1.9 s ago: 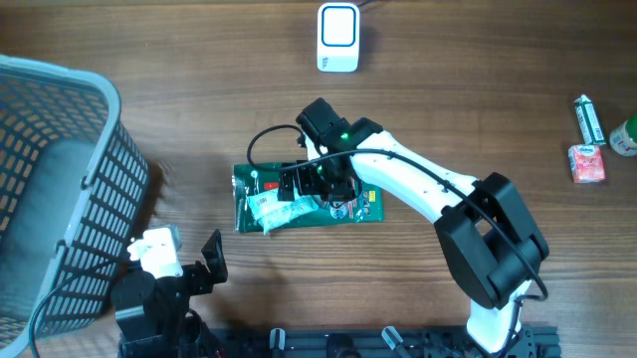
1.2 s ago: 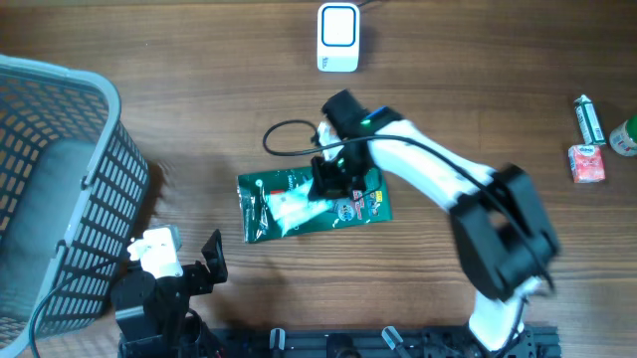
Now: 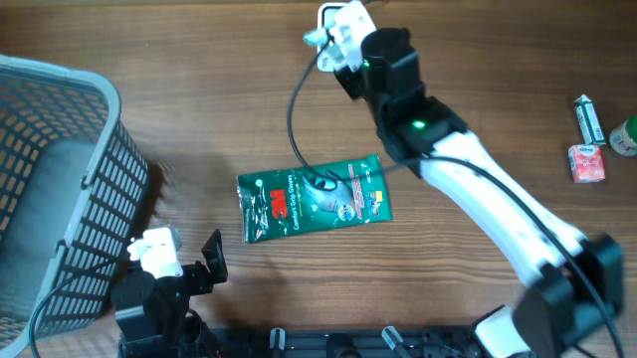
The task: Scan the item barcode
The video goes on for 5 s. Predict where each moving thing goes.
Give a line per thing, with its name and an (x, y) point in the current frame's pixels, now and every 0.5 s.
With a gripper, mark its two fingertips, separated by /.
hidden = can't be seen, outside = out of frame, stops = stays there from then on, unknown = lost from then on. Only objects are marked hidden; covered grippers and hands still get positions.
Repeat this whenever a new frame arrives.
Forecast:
small teal wipes packet: (328, 41) (337, 33) (351, 27) (456, 57) (571, 98) (598, 113) stops
slim green and white gum pack: (589, 120) (589, 120) (589, 120) (589, 120) (607, 126) (623, 132) stops
small bottle with green cap: (627, 136) (627, 136) (627, 136) (627, 136) (631, 142) (634, 147) stops
robot's right gripper: (356, 29)/(358, 28) (355, 13)/(357, 13) (352, 29)/(353, 28) (473, 39)/(474, 39) (557, 111)/(587, 110) (402, 122)/(445, 125) (339, 194)/(380, 184) (375, 243)/(376, 243) (341, 220)/(342, 221) (362, 180)/(387, 206) (320, 169)/(362, 153)

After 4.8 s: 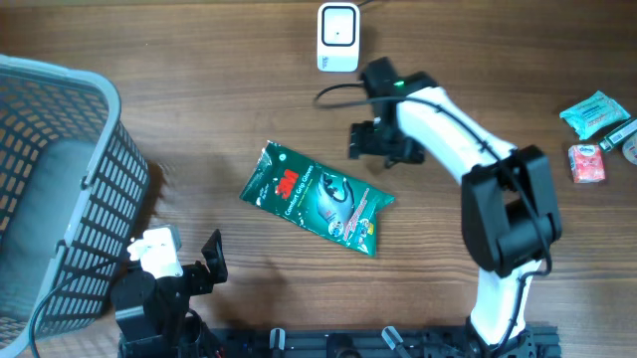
green 3M glove package: (317, 198) (317, 202) (318, 211) (321, 228) (322, 174) (316, 157) (310, 155) (323, 92) (314, 43) (324, 18) (383, 30)
robot's right gripper: (357, 157)/(402, 159) (299, 211)/(329, 181) (302, 224)/(325, 191) (317, 232)/(318, 232) (306, 171)/(307, 173) (298, 153)/(298, 155) (299, 151)/(300, 153) (320, 92)/(322, 92) (310, 26)/(312, 26) outside (366, 9)/(368, 8)

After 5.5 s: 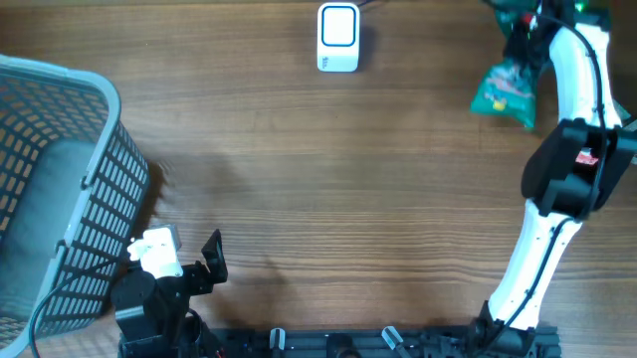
small teal wipes packet: (594, 114) (601, 124) stops
green 3M glove package: (511, 62) (562, 93) (554, 93) stops
robot's left gripper: (167, 241)/(217, 234) (167, 241)/(217, 234) (167, 241)/(217, 234) (167, 241)/(217, 234) (167, 241)/(217, 234) (167, 241)/(217, 234) (167, 241)/(217, 234) (167, 241)/(217, 234) (167, 240)/(217, 233) (182, 186)/(234, 196) (183, 187)/(235, 194)
robot's right gripper: (519, 60)/(520, 61) (571, 81)/(610, 105) outside (566, 103)/outside (521, 142)/(619, 94) (455, 190)/(527, 156) (454, 182)/(510, 171) (461, 182)/(513, 182) stops

